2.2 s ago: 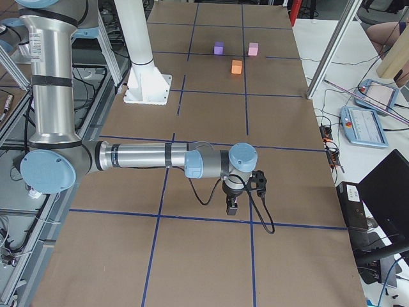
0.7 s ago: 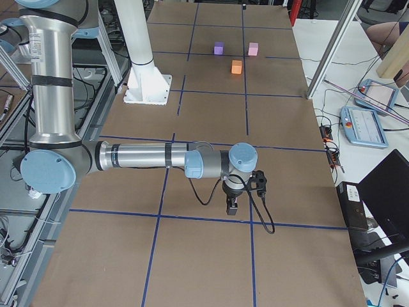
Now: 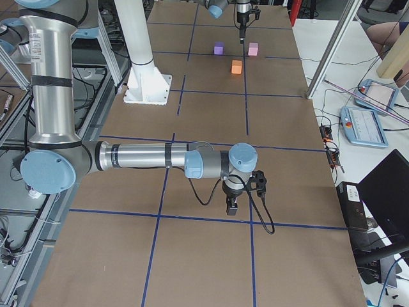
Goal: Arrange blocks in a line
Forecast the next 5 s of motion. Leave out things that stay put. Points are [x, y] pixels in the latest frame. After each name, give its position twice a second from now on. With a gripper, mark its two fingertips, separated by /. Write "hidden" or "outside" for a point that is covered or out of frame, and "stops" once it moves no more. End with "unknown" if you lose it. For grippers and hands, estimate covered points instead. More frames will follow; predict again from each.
orange block: [236, 67] [236, 67] [236, 67] [236, 67] [236, 67] [238, 64] [242, 54] [245, 44] [241, 42] [237, 40] [237, 44]
right gripper: [242, 44]/[242, 38] [240, 52]/[240, 46] [237, 61]/[237, 55] [235, 68]/[235, 62] [236, 69]/[236, 63] [238, 67]/[238, 62] [242, 56]/[242, 51] [245, 47]/[245, 41] [240, 44]/[241, 39] [236, 43]/[237, 38] [236, 47]/[237, 42]

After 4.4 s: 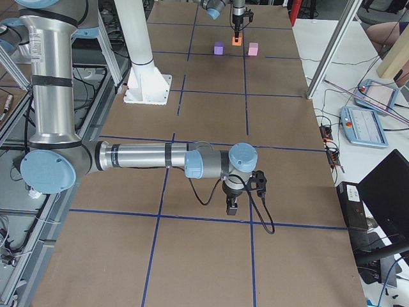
orange block: [237, 40] [237, 44] [236, 47] stops
right gripper: [236, 42]/[237, 37] [236, 46]/[237, 41] [236, 49]/[236, 45] [235, 51]/[236, 46] [235, 52]/[235, 47] [235, 52]/[235, 47] [236, 51]/[236, 46] [237, 48]/[237, 43] [239, 41]/[239, 36] [241, 33]/[241, 27] [245, 17]/[245, 12]

